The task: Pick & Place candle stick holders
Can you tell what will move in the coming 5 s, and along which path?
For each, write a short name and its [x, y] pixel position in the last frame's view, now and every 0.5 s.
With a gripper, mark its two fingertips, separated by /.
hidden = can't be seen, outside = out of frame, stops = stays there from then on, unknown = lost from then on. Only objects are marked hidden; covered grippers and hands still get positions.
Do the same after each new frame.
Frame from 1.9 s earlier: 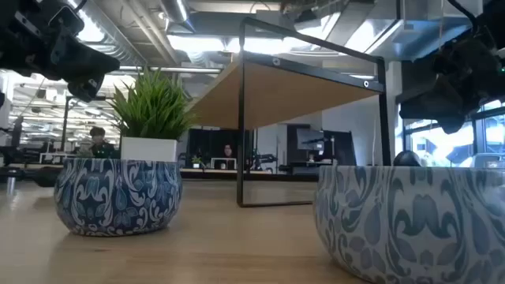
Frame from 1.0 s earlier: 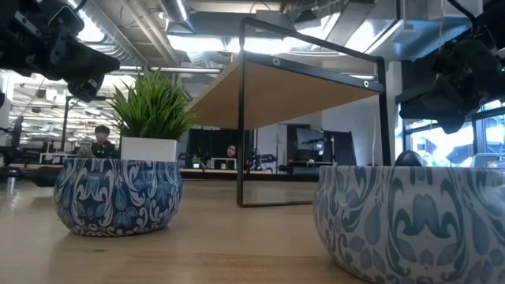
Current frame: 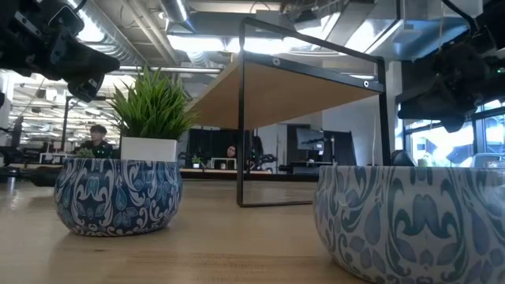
robot's left gripper: [116, 66]/[116, 65] [116, 65]/[116, 65] [117, 65]/[116, 65] [116, 66]/[116, 65] [124, 41]/[124, 41] outside outside outside outside outside outside
robot's right gripper: [397, 113]/[397, 113] [392, 101]/[392, 101] [386, 68]/[386, 68] [388, 50]/[388, 50] [389, 44]/[389, 44] [389, 44]/[389, 44] outside outside outside outside outside

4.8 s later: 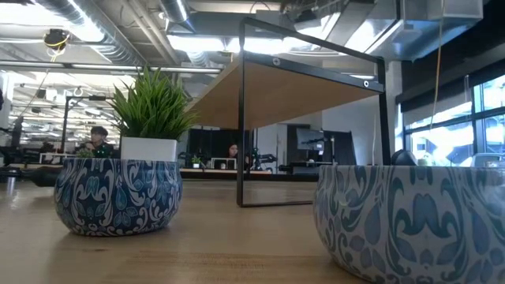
wooden shelf with black metal frame: [281, 106] [281, 106] [281, 106] [281, 106] [283, 106] [279, 107] [268, 109] stops
robot's left gripper: outside outside [166, 58]/[167, 56] [173, 108]/[173, 108] [175, 130]/[175, 130] [209, 128]/[209, 128] [215, 125]/[215, 125] [210, 122]/[210, 122] [195, 91]/[195, 91] [168, 42]/[168, 42] [117, 14]/[117, 9]
robot's right gripper: outside outside [358, 54]/[360, 57] [364, 99]/[366, 101] [352, 113]/[352, 113] [352, 106]/[352, 107] [337, 91]/[337, 91] [365, 107]/[365, 108] [387, 105]/[387, 105] [386, 90]/[387, 91] [327, 18]/[328, 22]

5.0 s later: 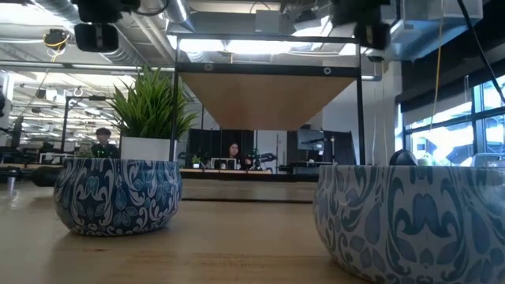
green grass plant in white pot: [151, 133] [151, 133] [151, 133] [151, 133] [151, 133] [151, 133] [158, 133] [172, 133] [178, 133] [182, 133] [184, 134]
robot's left gripper: [117, 14]/[117, 9] [105, 20]/[105, 11] [77, 39]/[79, 31] [73, 114]/[77, 107] [92, 140]/[98, 134] [112, 141]/[123, 129] [125, 142]/[135, 130] [138, 153]/[148, 140] [139, 153]/[148, 143] [143, 150]/[145, 149] [132, 117]/[132, 116]
robot's right gripper: [327, 18]/[328, 22] outside/[302, 17] [296, 0]/[303, 24] [296, 1]/[303, 25] outside/[300, 22] outside/[300, 23] stops

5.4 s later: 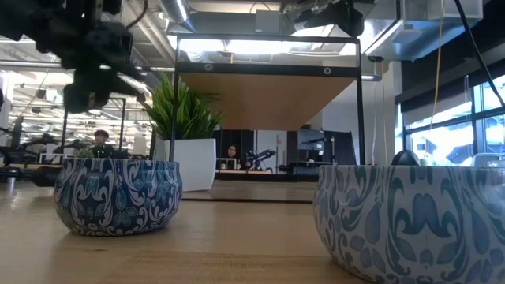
robot's left gripper: [139, 92]/[142, 79] [155, 91]/[158, 78] [163, 94]/[165, 79] [172, 99]/[174, 83] [175, 93]/[178, 78] [148, 76]/[152, 61] [141, 76]/[143, 65] [130, 83]/[130, 65] [127, 109]/[127, 91] [151, 136]/[156, 125] [166, 131]/[174, 121]

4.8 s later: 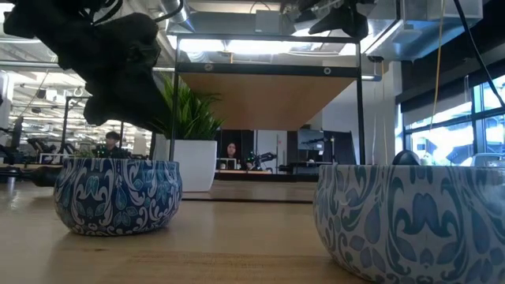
green grass plant in white pot: [185, 135] [185, 136] [174, 134] [162, 133] [154, 134] [151, 136] [150, 136] [150, 136] [150, 136] [152, 136] [161, 137]
robot's left gripper: [163, 130]/[170, 120] [167, 131]/[173, 124] [168, 123]/[168, 123] [149, 116]/[149, 116] [137, 124]/[137, 124] [131, 111]/[137, 105] [117, 76]/[121, 64] [81, 64]/[76, 52] [93, 133]/[89, 132] [130, 133]/[127, 135] [137, 144]/[134, 146]
robot's right gripper: [297, 10]/[307, 32] [297, 10]/[307, 32] [297, 10]/[307, 32] [298, 10]/[307, 32] [298, 10]/[307, 32] [299, 12]/[308, 34] [300, 13]/[309, 35] [301, 17]/[311, 38] [301, 26]/[312, 45] [299, 31]/[311, 49] [299, 31]/[311, 49]

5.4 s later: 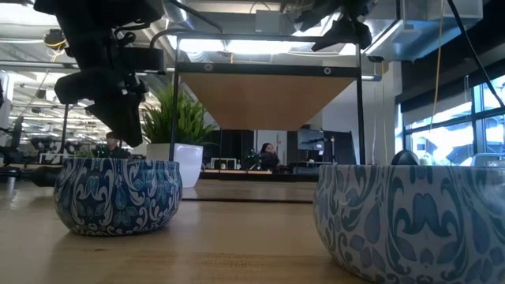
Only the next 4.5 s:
green grass plant in white pot: [176, 137] [177, 138] [179, 138] [182, 139] [186, 139] [182, 135] [167, 109] [193, 37] [231, 35] [245, 56]
robot's left gripper: [138, 143]/[135, 146] [146, 138]/[140, 143] [160, 138]/[155, 142] [164, 141]/[160, 144] [169, 151]/[163, 155] [170, 154]/[168, 155] [154, 128]/[154, 128] [189, 45]/[189, 45] [232, 66]/[232, 65] [241, 64]/[241, 64]
robot's right gripper: [299, 31]/[311, 49] [299, 31]/[311, 49] [299, 31]/[311, 49] [299, 31]/[311, 49] [299, 31]/[311, 49] [299, 31]/[311, 49] [299, 30]/[311, 49] [313, 46]/[327, 62] [384, 76]/[399, 81] [369, 16]/[377, 31]

